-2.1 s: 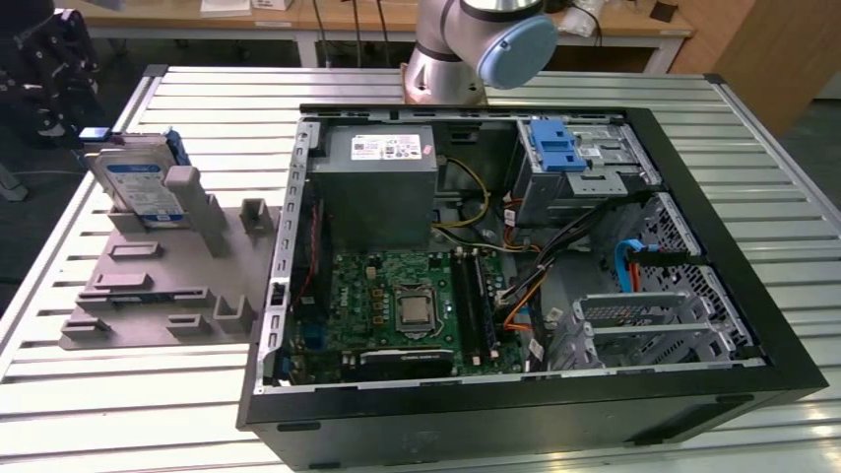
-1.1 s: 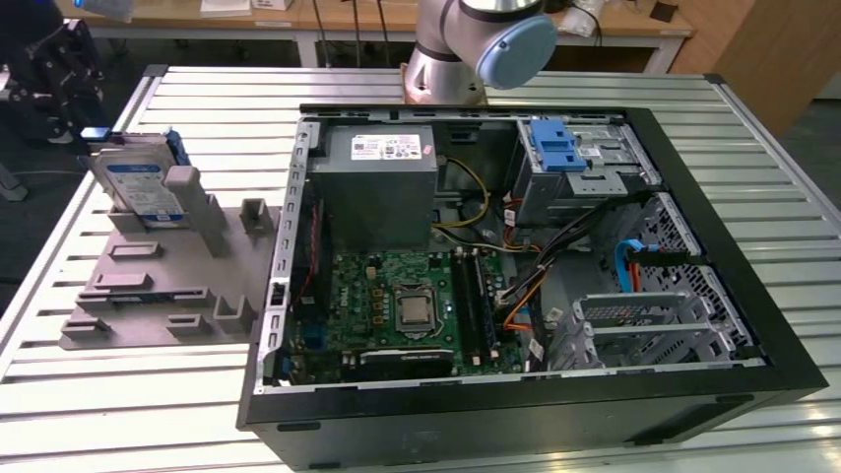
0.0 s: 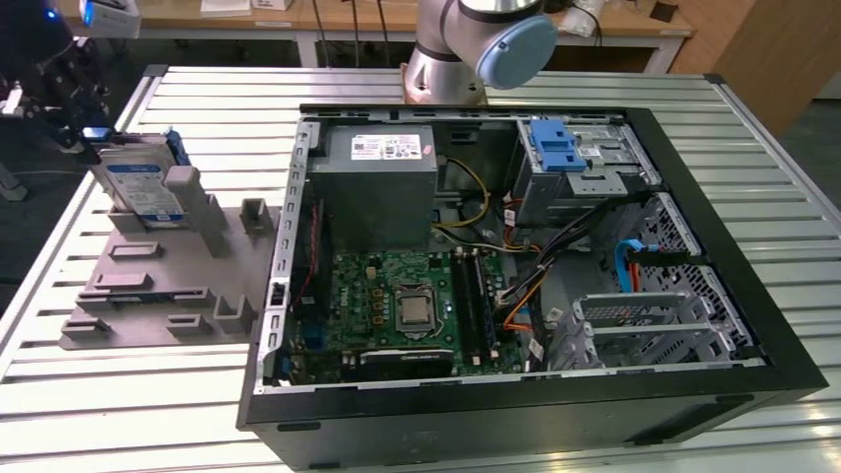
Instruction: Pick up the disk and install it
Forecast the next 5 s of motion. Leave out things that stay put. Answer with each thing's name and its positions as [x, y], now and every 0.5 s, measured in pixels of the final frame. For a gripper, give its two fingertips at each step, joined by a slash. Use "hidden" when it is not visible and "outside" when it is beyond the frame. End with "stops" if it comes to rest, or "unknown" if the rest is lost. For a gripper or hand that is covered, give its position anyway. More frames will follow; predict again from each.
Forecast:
gripper: [111, 136]/[93, 164] [111, 139]/[95, 163] [112, 142]/[97, 166] [115, 146]/[100, 170] [116, 149]/[102, 173] stops

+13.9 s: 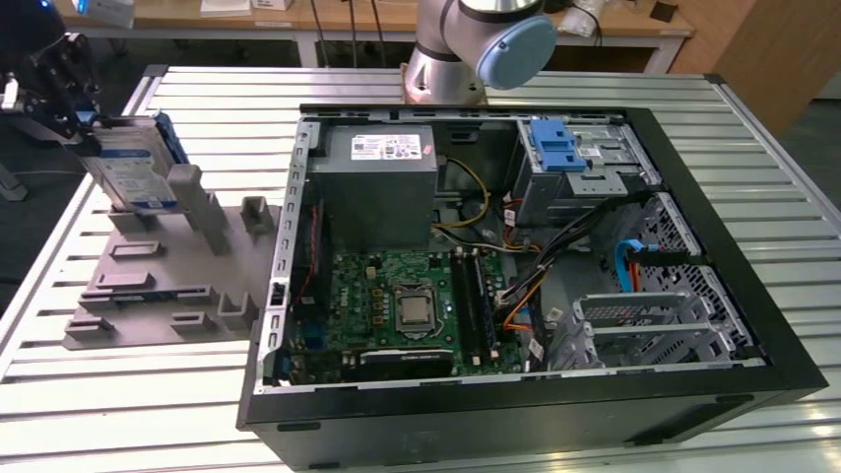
hard disk in blue caddy: [133, 166] [132, 165] [131, 164] [131, 163] [130, 162] [129, 160] [128, 157] [126, 154] [123, 151] [121, 148] [119, 144]
gripper: [102, 138]/[93, 154] [101, 137]/[92, 153] [100, 136]/[91, 152] [100, 135]/[91, 151] [99, 134]/[90, 150] [97, 131]/[88, 148] [96, 129]/[86, 145] [93, 125]/[84, 141] [91, 121]/[81, 138] [88, 118]/[78, 134] [86, 114]/[76, 130]

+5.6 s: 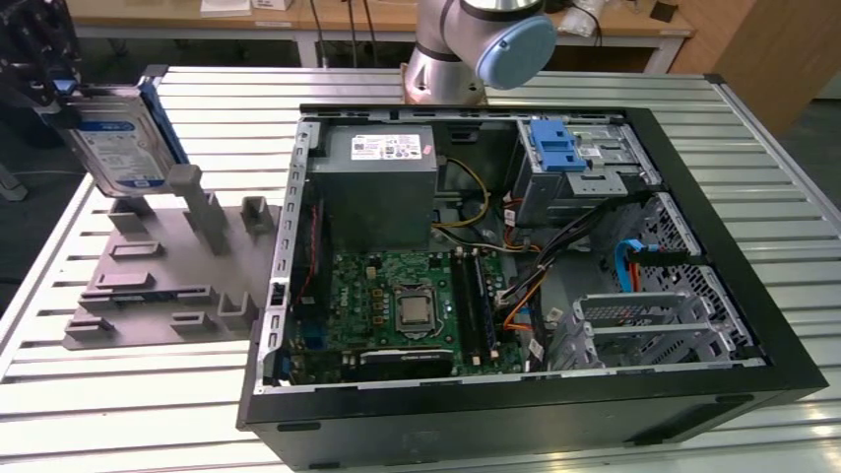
hard disk in blue caddy: [118, 141] [116, 137] [114, 134] [113, 132] [112, 129] [110, 127] [109, 125] [107, 122] [105, 119] stops
gripper: [84, 111]/[74, 127] [82, 107]/[71, 124] [79, 103]/[68, 119] [77, 101]/[67, 117] [76, 98]/[65, 114] [74, 96]/[63, 112] [72, 93]/[61, 109] [70, 90]/[59, 106] [68, 87]/[57, 103] stops

